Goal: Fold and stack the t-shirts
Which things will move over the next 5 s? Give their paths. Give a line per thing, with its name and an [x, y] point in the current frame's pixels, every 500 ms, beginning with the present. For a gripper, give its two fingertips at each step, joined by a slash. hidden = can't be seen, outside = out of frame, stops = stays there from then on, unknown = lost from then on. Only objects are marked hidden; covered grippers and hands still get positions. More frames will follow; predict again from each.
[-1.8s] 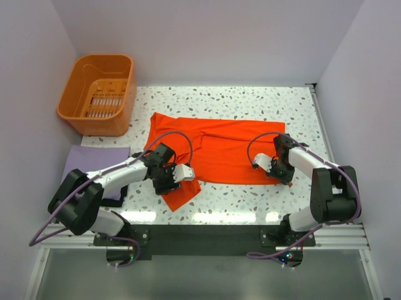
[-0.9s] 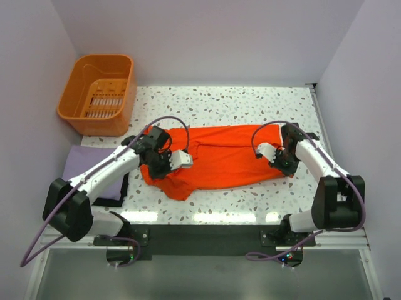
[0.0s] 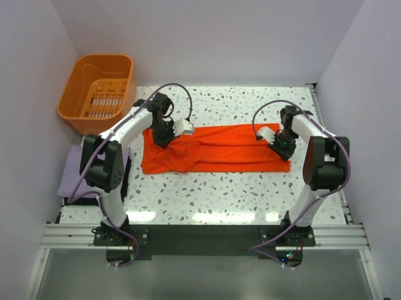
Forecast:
robot's left gripper: [166, 148]/[166, 148] [166, 143]/[166, 143] [167, 143]/[167, 143] [165, 142]/[165, 142] [164, 139]/[164, 142] [143, 141]/[148, 147] [145, 157]/[152, 163] [148, 165]/[148, 165] [146, 167]/[149, 169] [155, 151]/[160, 155] [158, 157]/[163, 159]
robot's right gripper: [284, 160]/[284, 160] [284, 155]/[284, 155] [283, 155]/[283, 155] [283, 154]/[283, 154] [281, 153]/[282, 151] [287, 152]/[290, 147] [279, 169]/[282, 164] [284, 165]/[284, 165] [282, 163]/[284, 158] [235, 149]/[240, 146] [197, 163]/[204, 163]

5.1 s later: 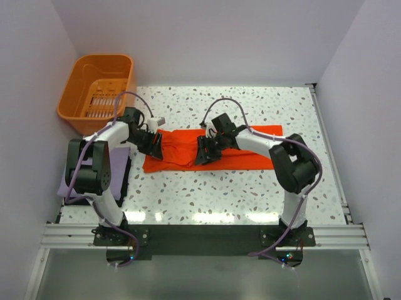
robot's left gripper: [157, 156]/[163, 158] [157, 156]/[163, 158] [161, 158]/[162, 158] [165, 145]/[165, 145] [168, 141]/[168, 141] [166, 149]/[166, 149] [161, 138]/[166, 140] [168, 161]/[172, 163] [170, 132]/[173, 134] [173, 111]/[179, 115] [171, 125]/[177, 129]
robot's right gripper: [195, 164]/[202, 164] [186, 163]/[192, 164] [187, 164]/[188, 164] [191, 148]/[191, 148] [195, 144]/[195, 144] [197, 145]/[197, 145] [215, 135]/[220, 134] [259, 137]/[261, 135] [265, 162]/[266, 161] [257, 157]/[258, 156] [257, 172]/[257, 172]

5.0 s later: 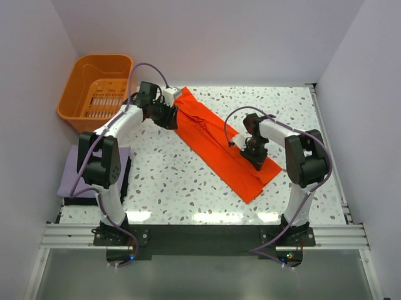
orange t-shirt: [219, 144] [220, 159] [219, 160] [210, 144] [207, 141] [207, 141] [207, 141] [207, 141] [205, 142] [205, 137] [204, 131]
robot's left gripper: [171, 124]/[177, 128] [179, 134]/[183, 136] [188, 141]/[190, 142] [184, 116]/[189, 119] [171, 115]/[181, 121] [166, 149]/[172, 164] [182, 186]/[179, 202] [186, 191]/[185, 195] [190, 195]/[190, 195] [187, 162]/[187, 162] [188, 137]/[188, 137]
robot's right gripper: [257, 171]/[258, 170] [238, 204]/[238, 203] [223, 181]/[223, 180] [233, 174]/[233, 173] [226, 183]/[226, 181] [226, 177]/[228, 164] [233, 201]/[230, 189] [227, 195]/[227, 193] [224, 199]/[224, 199] [225, 166]/[225, 166] [223, 141]/[223, 141]

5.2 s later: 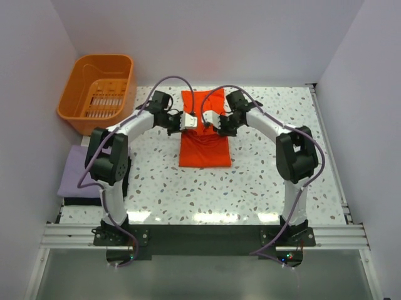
orange t-shirt: [204, 129] [204, 128] [204, 128] [204, 128] [204, 128] [204, 123] [205, 134] [209, 163] [211, 173] [208, 173] [204, 186]
robot's left gripper: [187, 131]/[187, 131] [188, 126]/[188, 131] [173, 122]/[175, 132] [185, 161]/[184, 170] [184, 160]/[184, 164] [186, 145]/[186, 145] [183, 156]/[183, 156] [184, 178]/[184, 178] [185, 156]/[185, 156] [185, 158]/[185, 158] [181, 162]/[181, 169]
robot's right gripper: [221, 136]/[221, 136] [222, 135]/[222, 131] [233, 135]/[234, 128] [224, 168]/[224, 163] [224, 164]/[224, 162] [222, 147]/[222, 147] [229, 155]/[229, 155] [237, 175]/[237, 175] [230, 153]/[230, 153] [227, 157]/[227, 157] [223, 173]/[224, 170]

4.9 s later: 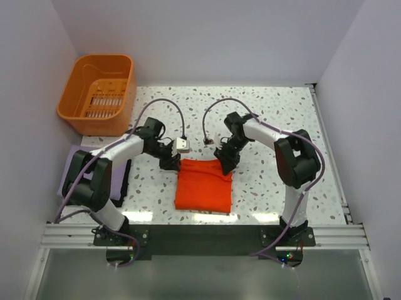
robot's left gripper: [181, 165]/[181, 169] [198, 162]/[197, 170] [205, 164]/[204, 171] [205, 169]/[205, 169] [206, 161]/[206, 161] [204, 156]/[204, 156] [203, 152]/[203, 152] [200, 141]/[201, 148] [187, 145]/[188, 156] [187, 145]/[188, 154] [185, 155]/[186, 159]
robot's right gripper: [224, 174]/[225, 172] [214, 150]/[214, 149] [205, 158]/[206, 158] [203, 170]/[203, 170] [203, 173]/[203, 173] [204, 174]/[204, 174] [204, 174]/[204, 175] [206, 171]/[206, 171] [209, 151]/[210, 149] [226, 153]/[230, 150] [229, 165]/[229, 165]

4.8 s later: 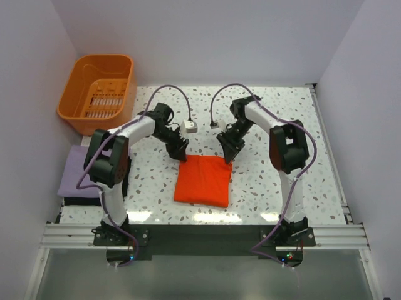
orange t-shirt: [203, 181] [205, 176] [207, 168] [207, 168] [207, 169] [207, 169] stops
robot's left gripper: [185, 152]/[187, 160] [184, 153]/[184, 153] [174, 137]/[179, 142] [198, 179]/[202, 184] [197, 188]/[201, 186] [180, 168]/[185, 171] [153, 166]/[164, 162] [150, 170]/[162, 165] [153, 174]/[164, 167] [171, 175]/[181, 167] [184, 178]/[191, 170]
robot's right gripper: [226, 163]/[230, 160] [232, 158]/[232, 158] [231, 145]/[239, 140] [218, 180]/[224, 178] [220, 190]/[226, 193] [227, 171]/[231, 171] [192, 180]/[195, 174] [181, 192]/[183, 185] [184, 188]/[184, 188] [182, 182]/[182, 182] [179, 184]/[179, 184]

